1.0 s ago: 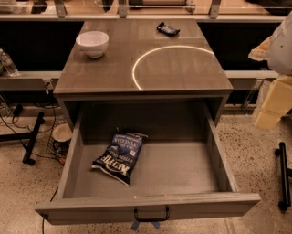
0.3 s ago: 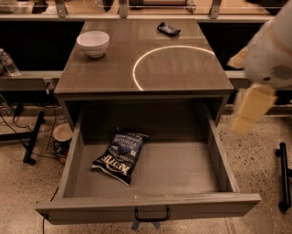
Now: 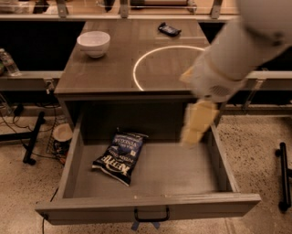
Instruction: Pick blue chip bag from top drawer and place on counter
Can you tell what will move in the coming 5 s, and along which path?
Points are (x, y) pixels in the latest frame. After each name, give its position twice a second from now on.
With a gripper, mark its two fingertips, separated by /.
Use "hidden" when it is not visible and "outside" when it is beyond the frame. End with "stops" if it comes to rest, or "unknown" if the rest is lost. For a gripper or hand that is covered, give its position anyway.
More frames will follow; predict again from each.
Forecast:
blue chip bag: (121, 156) (121, 156) (121, 156) (121, 156) (121, 156) (121, 157) (120, 159) (120, 160) (122, 154) (127, 130) (132, 108)
robot gripper: (187, 145)/(181, 79) (154, 154)/(144, 89) (152, 153)/(138, 89) (154, 153)/(132, 100) (156, 152)/(126, 112) (153, 156)/(120, 125) (142, 168)/(117, 141) (133, 159)/(120, 145) (129, 145)/(122, 136) (135, 122)/(129, 111) (141, 101)/(136, 88)

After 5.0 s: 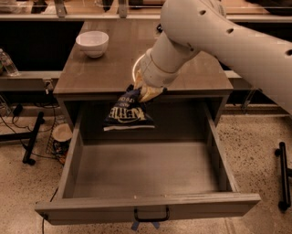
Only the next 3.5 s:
blue chip bag: (132, 108) (145, 71) (156, 52) (162, 47) (163, 51) (163, 56) stops
robot gripper: (141, 101)/(136, 88) (153, 65)/(148, 51) (165, 47)/(161, 34) (173, 43)/(169, 30) (172, 52)/(168, 34) (171, 60)/(166, 39) (175, 71)/(167, 20) (186, 58)/(183, 6)

